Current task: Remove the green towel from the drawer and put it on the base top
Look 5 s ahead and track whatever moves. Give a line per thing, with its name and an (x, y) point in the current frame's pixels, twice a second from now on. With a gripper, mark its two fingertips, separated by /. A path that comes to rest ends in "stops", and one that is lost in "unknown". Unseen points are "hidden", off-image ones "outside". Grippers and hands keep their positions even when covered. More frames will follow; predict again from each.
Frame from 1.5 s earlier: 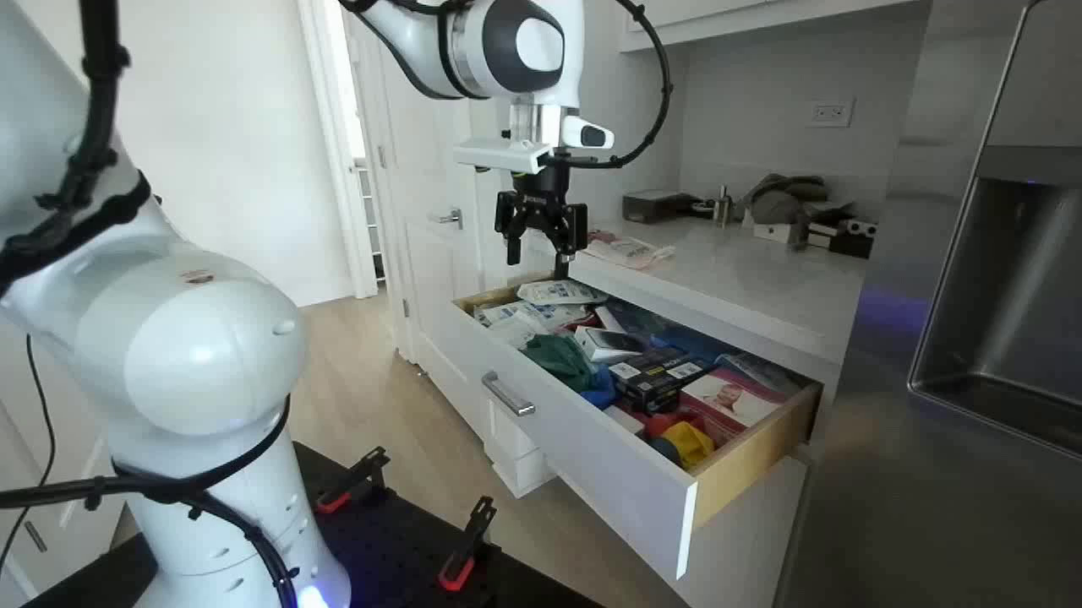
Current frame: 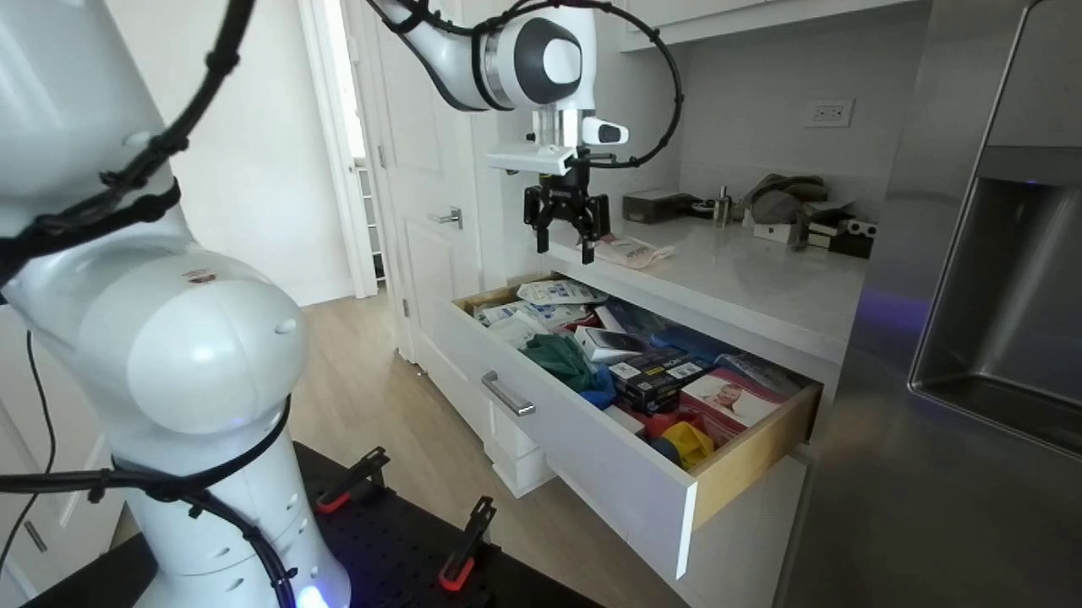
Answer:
gripper: (587, 262)/(545, 252) (615, 278)/(577, 269) (629, 314)/(591, 309) (616, 347)/(577, 342) (611, 363)/(571, 358) (603, 355)/(566, 348) (596, 363)/(561, 352) (586, 367)/(553, 354) (584, 370)/(552, 355) (582, 367)/(565, 359) (575, 361)/(574, 360)

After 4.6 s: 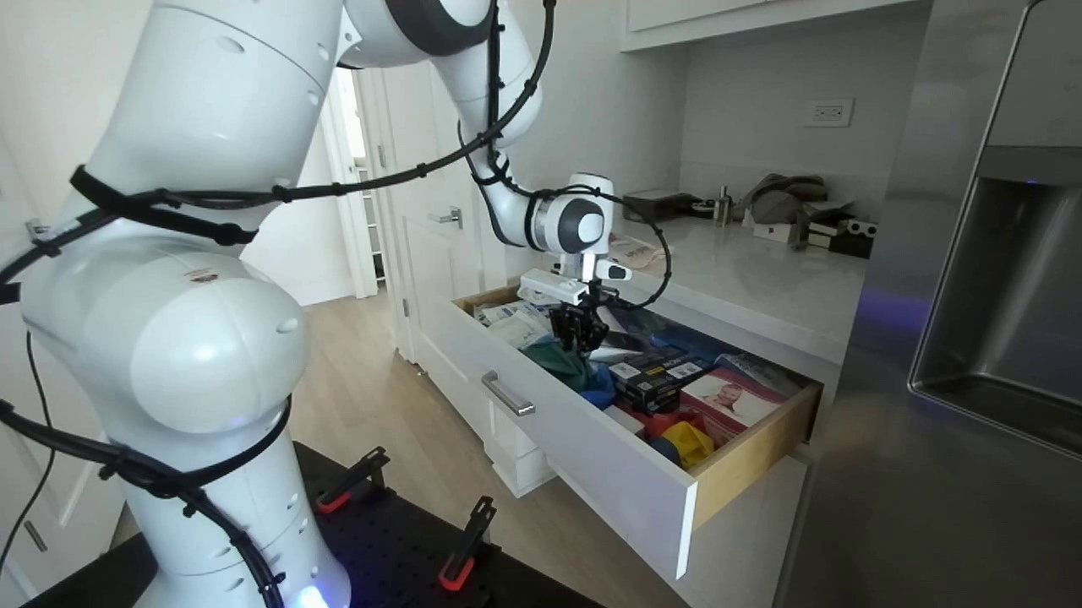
green towel: (560, 363) (561, 361) (563, 327) (567, 279) (604, 224) (648, 167) (683, 157) (714, 168) (725, 196) (718, 239) (715, 258)
gripper: (580, 366)/(567, 360) (575, 358)/(574, 357) (571, 289)/(570, 289) (574, 210)/(573, 210) (588, 142)/(587, 141) (638, 72)/(637, 72) (701, 41)/(700, 40) (737, 35)/(735, 33) (745, 44)/(733, 27) (714, 72)/(694, 55) (691, 87)/(662, 82)

